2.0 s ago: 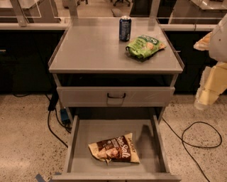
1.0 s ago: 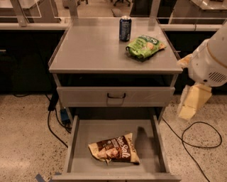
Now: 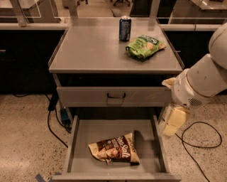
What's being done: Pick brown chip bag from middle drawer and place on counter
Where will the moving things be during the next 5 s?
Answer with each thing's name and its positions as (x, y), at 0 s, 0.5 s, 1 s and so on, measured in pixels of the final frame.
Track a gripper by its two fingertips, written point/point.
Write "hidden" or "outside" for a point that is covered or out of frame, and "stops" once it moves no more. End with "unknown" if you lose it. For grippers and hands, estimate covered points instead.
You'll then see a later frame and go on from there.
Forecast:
robot gripper: (165, 136)/(163, 83) (157, 144)/(155, 93) (149, 151)/(148, 102) (143, 157)/(143, 111) (137, 161)/(138, 116) (131, 163)/(132, 120) (125, 165)/(126, 124) (120, 170)/(121, 129) (114, 173)/(117, 133) (109, 174)/(114, 136) (107, 174)/(113, 137)

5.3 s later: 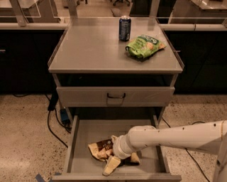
brown chip bag: (115, 149) (115, 149) (115, 149) (115, 150) (115, 151) (115, 154) stops
robot gripper: (105, 174)/(112, 137) (102, 170)/(107, 135) (102, 170)/(106, 135) (108, 173)/(110, 139) (110, 175)/(112, 142) (111, 175)/(110, 147) (111, 175)/(109, 155) (111, 175)/(109, 156) (111, 174)/(109, 157) (111, 174)/(109, 157) (111, 172)/(109, 156)

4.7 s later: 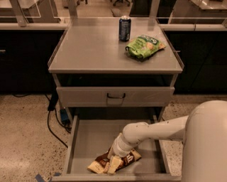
brown chip bag: (115, 156) (115, 154) (115, 152) (115, 151) (115, 151) (114, 154) (114, 156) stops
gray drawer: (116, 149) (116, 148) (116, 145) (116, 144) (116, 144) (116, 146) (116, 148) stops
robot gripper: (111, 173)/(109, 157) (110, 171)/(109, 156) (110, 168)/(109, 155) (109, 161)/(109, 154) (108, 162)/(109, 154) (109, 168)/(111, 146) (111, 173)/(112, 138) (111, 170)/(111, 135) (112, 171)/(112, 137) (113, 170)/(112, 139) (112, 166)/(111, 145)

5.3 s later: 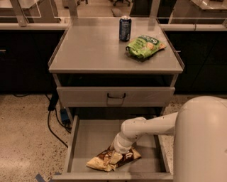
brown chip bag: (114, 157) (114, 156) (114, 156) (112, 153) (107, 147) (103, 143) (103, 138) (102, 124) (102, 108) (103, 104) (104, 93)
robot gripper: (112, 164)/(111, 149) (112, 158)/(112, 151) (112, 156)/(112, 151) (111, 153)/(111, 149) (106, 146)/(106, 142) (102, 142)/(103, 138) (102, 137)/(103, 133) (102, 122)/(102, 118) (101, 106)/(102, 102) (103, 101)/(103, 97) (105, 89)/(104, 85)

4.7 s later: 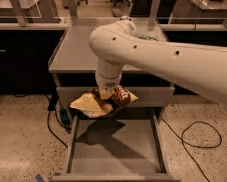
brown chip bag: (104, 102) (105, 89) (106, 76) (103, 68) (96, 60) (92, 53) (95, 50) (100, 51) (105, 53) (105, 54) (106, 56)
robot gripper: (104, 99)/(104, 95) (105, 85)/(105, 80) (107, 70)/(106, 65) (104, 62)/(103, 56) (99, 53)/(98, 48) (96, 47)/(95, 41) (98, 44)/(97, 39) (102, 45)/(101, 40) (104, 50)/(103, 44) (104, 50)/(104, 45) (106, 54)/(102, 40)

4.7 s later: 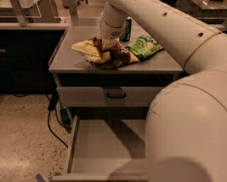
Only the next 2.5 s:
brown chip bag: (105, 54) (107, 57) (108, 61) (109, 63) stops
robot gripper: (104, 50)/(104, 45) (107, 56)/(101, 37) (110, 61)/(99, 30) (112, 65)/(97, 25) (113, 60)/(97, 19) (113, 56)/(97, 13)

